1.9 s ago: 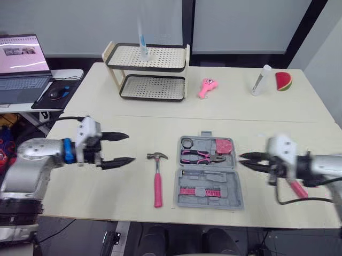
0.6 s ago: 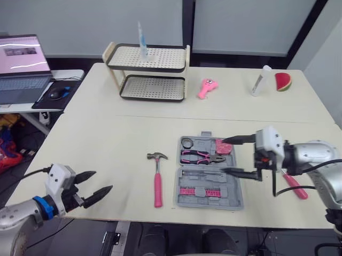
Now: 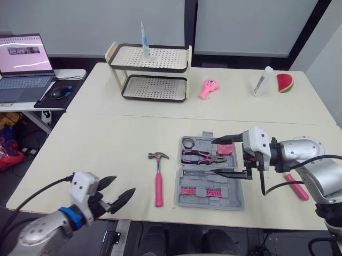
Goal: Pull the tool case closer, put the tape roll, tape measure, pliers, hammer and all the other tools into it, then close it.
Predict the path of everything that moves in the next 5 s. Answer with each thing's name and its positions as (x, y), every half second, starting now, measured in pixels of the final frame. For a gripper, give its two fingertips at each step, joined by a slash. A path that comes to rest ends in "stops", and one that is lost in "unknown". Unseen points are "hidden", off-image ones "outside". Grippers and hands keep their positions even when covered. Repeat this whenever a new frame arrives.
pink-handled hammer: (159, 179) (159, 179) (159, 179) (158, 178) (151, 177) (132, 179) (137, 164) (174, 167) (205, 182) (209, 188) (210, 183)
left gripper: (117, 177)/(136, 188) (135, 163)/(157, 167) (146, 163)/(168, 164) (152, 162)/(164, 163) (156, 162)/(160, 162) (146, 168)/(149, 170) (156, 158)/(158, 162) (192, 167)/(193, 171) (222, 183)/(222, 188) (227, 188)/(227, 191) (227, 182)/(227, 186)
right gripper: (211, 142)/(210, 171) (212, 139)/(210, 167) (214, 138)/(211, 165) (214, 137)/(211, 165) (214, 137)/(211, 165) (214, 138)/(211, 165) (220, 144)/(217, 171) (236, 150)/(231, 178) (248, 154)/(242, 179) (253, 162)/(247, 187) (253, 164)/(247, 190)

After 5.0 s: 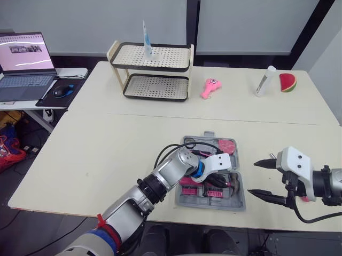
left gripper: (227, 182)/(227, 186) (230, 174)/(230, 186) (226, 173)/(227, 176) (224, 180)/(225, 183) (218, 162)/(218, 166) (157, 146)/(163, 159) (111, 141)/(122, 158) (111, 130)/(124, 147) (191, 125)/(195, 152) (231, 132)/(231, 165) (235, 135)/(234, 169)
right gripper: (253, 164)/(247, 190) (254, 162)/(247, 188) (258, 167)/(251, 192) (261, 167)/(253, 193) (264, 160)/(256, 184) (293, 155)/(283, 177) (323, 158)/(309, 177) (335, 164)/(319, 181) (311, 164)/(295, 178) (298, 170)/(282, 181) (292, 173)/(282, 179)

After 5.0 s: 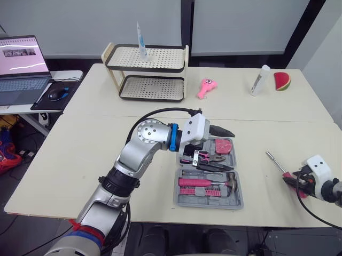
pink-handled screwdriver: (290, 179) (277, 181) (262, 180) (258, 180) (258, 180) (258, 180) (258, 180) (262, 179) (276, 185) (267, 183) (265, 182)
left gripper: (235, 135)/(234, 169) (230, 139)/(228, 171) (221, 140)/(221, 172) (220, 143)/(219, 174) (220, 146)/(220, 177) (219, 148)/(220, 179) (217, 148)/(219, 180) (217, 148)/(219, 180) (220, 150)/(221, 181) stops
right gripper: (292, 173)/(282, 179) (279, 177)/(271, 180) (265, 178)/(257, 181) (265, 167)/(262, 180) (268, 152)/(273, 179) (251, 165)/(269, 180) (247, 175)/(266, 181) (258, 177)/(265, 180) (274, 180)/(275, 187) (268, 178)/(263, 183) (266, 177)/(259, 179)

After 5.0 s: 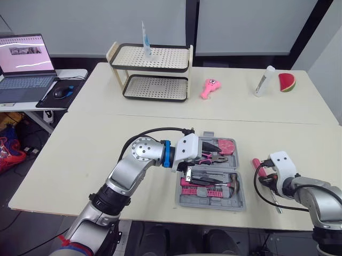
pink-handled screwdriver: (265, 182) (265, 182) (265, 182) (265, 182) (266, 182) (250, 183) (224, 184) (209, 194) (203, 202) (203, 200) (202, 199)
left gripper: (222, 150)/(223, 182) (223, 150)/(223, 181) (223, 150)/(224, 181) (224, 150)/(224, 181) (225, 149)/(225, 181) (206, 156)/(203, 187) (174, 166)/(166, 197) (165, 174)/(156, 205) (162, 181)/(151, 214) stops
right gripper: (266, 177)/(259, 179) (287, 176)/(269, 184) (290, 177)/(271, 185) (281, 179)/(267, 185) (272, 180)/(264, 184) (252, 181)/(247, 185) (224, 180)/(222, 187) (209, 191)/(209, 197) (203, 199)/(203, 205) (203, 197)/(202, 204) (203, 196)/(202, 203)

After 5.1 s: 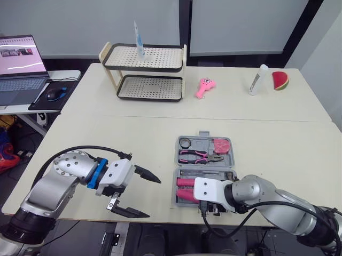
pink-handled screwdriver: (202, 199) (201, 200) (202, 200) (203, 200) (204, 200) (204, 200) (204, 200) (204, 201) (204, 201) (204, 201) (204, 206)
left gripper: (161, 183)/(150, 216) (164, 180)/(153, 212) (164, 180)/(154, 213) (164, 180)/(154, 213) (165, 180)/(154, 213) (165, 180)/(155, 213) (166, 180)/(156, 213) (168, 176)/(161, 201) (170, 171)/(166, 186) (172, 166)/(172, 171) (175, 169)/(175, 172)
right gripper: (204, 195)/(202, 203) (205, 198)/(203, 203) (205, 199)/(204, 203) (206, 199)/(205, 204) (205, 199)/(205, 203) (204, 198)/(204, 203) (203, 197)/(203, 202) (213, 190)/(213, 194) (226, 180)/(226, 184) (238, 170)/(238, 173) (239, 172)/(239, 175)

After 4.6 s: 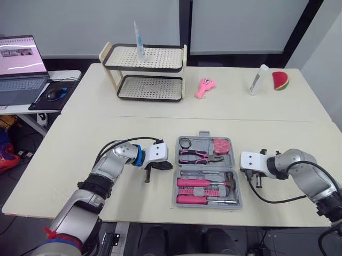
pink-handled hammer: (206, 183) (207, 189) (208, 195) (208, 198) (208, 198) (208, 198) (208, 198) (208, 198) (208, 197) stops
pink-handled screwdriver: (204, 201) (204, 207) (204, 214) stops
gray tool case: (207, 172) (208, 178) (209, 184) (209, 187) (209, 187) (209, 187) (209, 187) (209, 187) (208, 185) (207, 183) (207, 186)
left gripper: (173, 165)/(173, 168) (176, 170)/(176, 173) (179, 175)/(179, 177) (181, 177)/(181, 179) (178, 170)/(178, 173) (188, 186)/(187, 189) (198, 202)/(197, 204) (202, 206)/(202, 209) (197, 202)/(197, 204) (190, 195)/(190, 198) (177, 187)/(176, 189)
right gripper: (240, 168)/(240, 171) (238, 173)/(238, 176) (236, 177)/(236, 181) (236, 179)/(236, 182) (241, 171)/(240, 173) (239, 166)/(239, 168) (232, 162)/(231, 164) (225, 154)/(224, 156) (222, 147)/(222, 149) (220, 140)/(220, 143) (223, 147)/(223, 153)

